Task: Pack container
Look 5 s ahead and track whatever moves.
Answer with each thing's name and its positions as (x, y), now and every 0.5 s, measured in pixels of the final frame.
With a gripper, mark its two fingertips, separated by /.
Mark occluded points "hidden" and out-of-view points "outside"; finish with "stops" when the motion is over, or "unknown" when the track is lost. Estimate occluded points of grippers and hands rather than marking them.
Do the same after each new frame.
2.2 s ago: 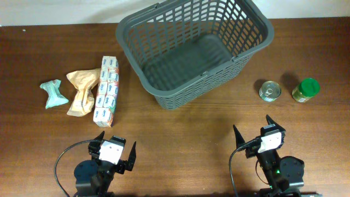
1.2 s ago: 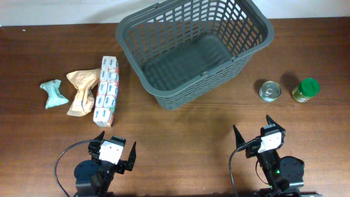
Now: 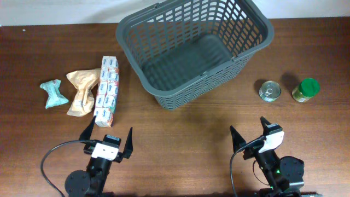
grey plastic basket: (194, 51) (194, 51) (194, 51) (194, 51) (194, 51) (194, 50) (195, 49) (197, 48) (196, 47) (197, 46) (199, 45)
robot's left gripper: (99, 117)/(130, 127) (75, 79)/(112, 89) (74, 64)/(117, 87) (120, 82)/(120, 82) (159, 100)/(159, 100) (176, 115)/(176, 115) (174, 108)/(174, 108) (171, 107)/(171, 107) (156, 99)/(156, 99) (142, 90)/(142, 90) (131, 87)/(131, 87)
robot's right gripper: (233, 127)/(258, 119) (255, 100)/(288, 94) (258, 57)/(282, 57) (265, 22)/(266, 22) (256, 12)/(256, 12) (240, 31)/(240, 31) (250, 41)/(250, 41) (249, 50)/(249, 50) (231, 56)/(231, 56) (233, 56)/(233, 56) (236, 58)/(236, 58)

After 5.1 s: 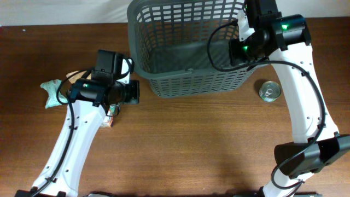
long tissue multipack: (107, 91) (107, 91) (107, 91) (107, 91) hidden (107, 91) (107, 91) (107, 91) (110, 91) (112, 90) (107, 79)
robot's left gripper: (133, 92)/(133, 92) (147, 90)/(147, 90) (156, 86)/(156, 86) (154, 80)/(154, 80) (146, 78)/(146, 78) (108, 69)/(111, 69) (99, 76)/(112, 76) (86, 80)/(96, 79) (101, 91)/(112, 91) (110, 92)/(122, 94) (114, 93)/(116, 94)
robot's right gripper: (235, 57)/(235, 57) (235, 54)/(235, 54) (235, 54)/(235, 54) (236, 59)/(236, 59) (236, 58)/(236, 58) (256, 26)/(256, 26) outside (306, 86)/(344, 102) (315, 84)/(343, 106) stops

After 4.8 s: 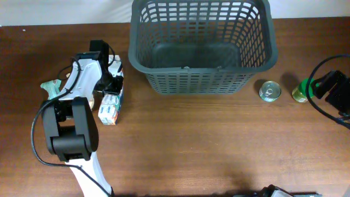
long tissue multipack: (112, 90) (101, 64) (85, 11) (216, 10) (198, 23) (194, 45) (193, 49) stops
tan food bag: (84, 91) (84, 91) (84, 91) (84, 91) (84, 91) (84, 91) (84, 91) (84, 91) hidden hidden (214, 24)
robot's left gripper: (113, 93)/(117, 94) (108, 77)/(110, 77) outside (200, 20)/(201, 23) (191, 24)/(191, 27) (188, 8)/(196, 36) (41, 43)/(80, 47) (67, 89)/(93, 86) (84, 99)/(96, 98) (71, 62)/(71, 62) (191, 7)/(191, 7)

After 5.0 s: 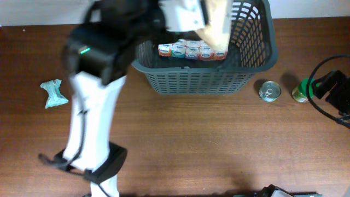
tan food bag: (213, 22) (218, 53) (214, 67) stops
small teal packet: (54, 94) (54, 94) (54, 94) (54, 94) (54, 94) (56, 94) (57, 94) (65, 94) (80, 23) (184, 12) (187, 42)
robot's left gripper: (185, 4)/(185, 4) (211, 52)/(211, 52) (216, 41)/(225, 65) (76, 1)/(117, 16) (43, 85)/(70, 77) (54, 105)/(76, 95) (51, 98)/(73, 90) (70, 96)/(70, 96) (87, 17)/(87, 18) (184, 21)/(184, 22) (185, 48)/(185, 49)

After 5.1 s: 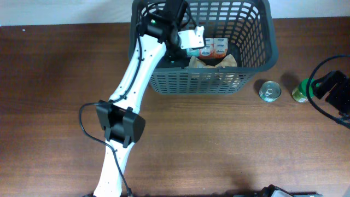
small teal packet: (186, 50) (172, 61) stops
robot's left gripper: (180, 48)/(180, 50) (168, 35)/(181, 58) outside/(125, 19) (5, 55)/(42, 47) (12, 62)/(47, 54) stops
robot's right gripper: (315, 84)/(343, 106) (315, 84)/(343, 106) (322, 81)/outside (335, 76)/outside (328, 69)/outside (308, 75)/(327, 95) (305, 75)/(323, 94) (303, 78)/(320, 97) (299, 84)/(314, 102) (300, 86)/(312, 100) (301, 90)/(311, 101)

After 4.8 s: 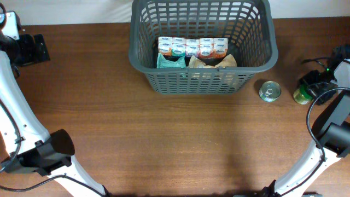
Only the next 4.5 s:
green-lidded jar: (306, 92) (306, 95) hidden hidden hidden (206, 61) stops
robot's right gripper: (300, 88)/(311, 102) (301, 92)/(310, 102) (313, 72)/(323, 83) (270, 13)/(289, 17) (212, 45)/(225, 47) (205, 34)/(231, 37) outside (287, 71)/(307, 88) (268, 80)/(289, 94) (264, 85)/(285, 99)

